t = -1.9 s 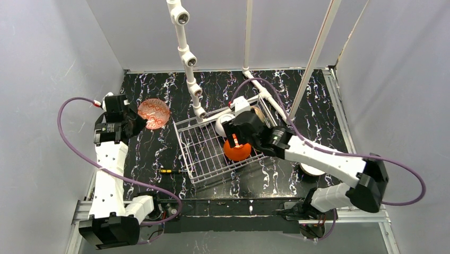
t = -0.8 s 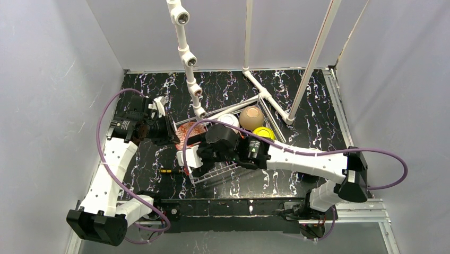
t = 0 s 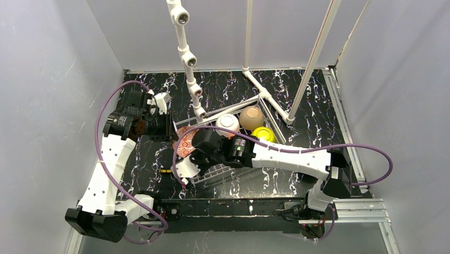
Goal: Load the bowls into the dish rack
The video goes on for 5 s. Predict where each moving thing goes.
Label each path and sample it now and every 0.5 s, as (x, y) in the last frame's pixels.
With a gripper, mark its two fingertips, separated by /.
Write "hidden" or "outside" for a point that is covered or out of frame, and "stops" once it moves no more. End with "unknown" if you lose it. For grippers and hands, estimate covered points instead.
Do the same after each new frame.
blue patterned bowl with red interior: (188, 142) (196, 148) hidden (221, 133) (206, 141) (197, 142) (196, 142) (198, 143) (203, 145) (207, 146) (208, 146)
robot's left gripper: (176, 139)/(179, 139) (162, 132)/(182, 130) (151, 128)/(173, 124) (154, 130)/(175, 126) (161, 140)/(180, 136) (170, 151)/(184, 147) stops
robot's right gripper: (196, 156)/(196, 156) (199, 166)/(199, 165) (204, 153)/(204, 153) (210, 132)/(210, 131) (197, 135)/(197, 135) (194, 136)/(194, 136) (191, 134)/(191, 134) (194, 129)/(196, 131) (203, 129)/(210, 134) (207, 125)/(217, 129) (207, 142)/(218, 139)

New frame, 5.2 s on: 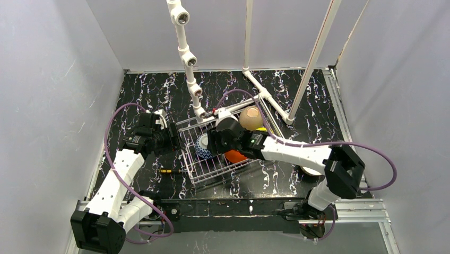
blue patterned bowl with red interior: (208, 146) (206, 143) (203, 139) (201, 135) stops
tan bowl with cream interior: (314, 162) hidden hidden (314, 162) (314, 162) (314, 162) (315, 162) (314, 157) (308, 141) (296, 123) (258, 121)
robot's right gripper: (208, 147)/(219, 143) (203, 146)/(214, 141) (202, 138)/(213, 135) (203, 137)/(216, 133) (256, 126)/(268, 126) (304, 133)/(315, 137) (299, 152)/(309, 157) (306, 151)/(307, 151) (312, 126)/(313, 126) (289, 116)/(289, 116) (262, 112)/(262, 112)

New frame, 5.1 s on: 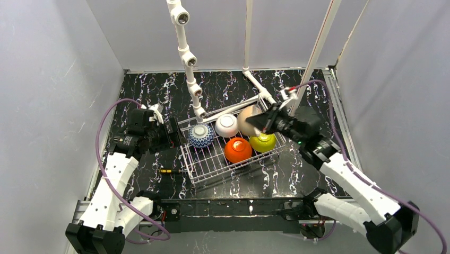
tan bowl with cream interior: (250, 121) (213, 145) (208, 150) (200, 153) (200, 157) (202, 159) (206, 159) (209, 159) (213, 159) stops
robot's right gripper: (248, 119)/(248, 119) (209, 145)/(209, 145) (204, 147)/(204, 147) (200, 147)/(200, 147) (202, 148)/(202, 149) (205, 148)/(206, 151) (212, 146)/(215, 151) (218, 145)/(223, 150) (219, 143)/(226, 149) (218, 140)/(227, 146) (214, 150)/(230, 154)

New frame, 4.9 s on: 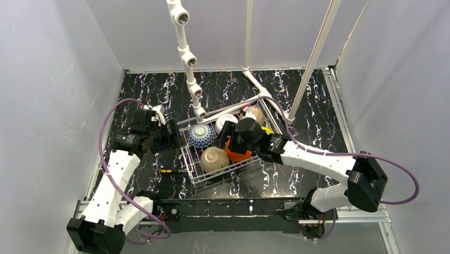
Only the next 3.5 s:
robot's left gripper: (170, 147)/(184, 144) (171, 147)/(185, 144) (170, 147)/(184, 144) (171, 150)/(185, 148) (172, 150)/(185, 147) (159, 139)/(179, 133) (126, 143)/(148, 132) (101, 154)/(124, 141)
robot's right gripper: (213, 143)/(228, 147) (214, 153)/(232, 157) (211, 152)/(228, 156) (211, 152)/(223, 157) (210, 149)/(224, 154) (226, 131)/(246, 131) (296, 108)/(323, 114) (330, 104)/(357, 114)

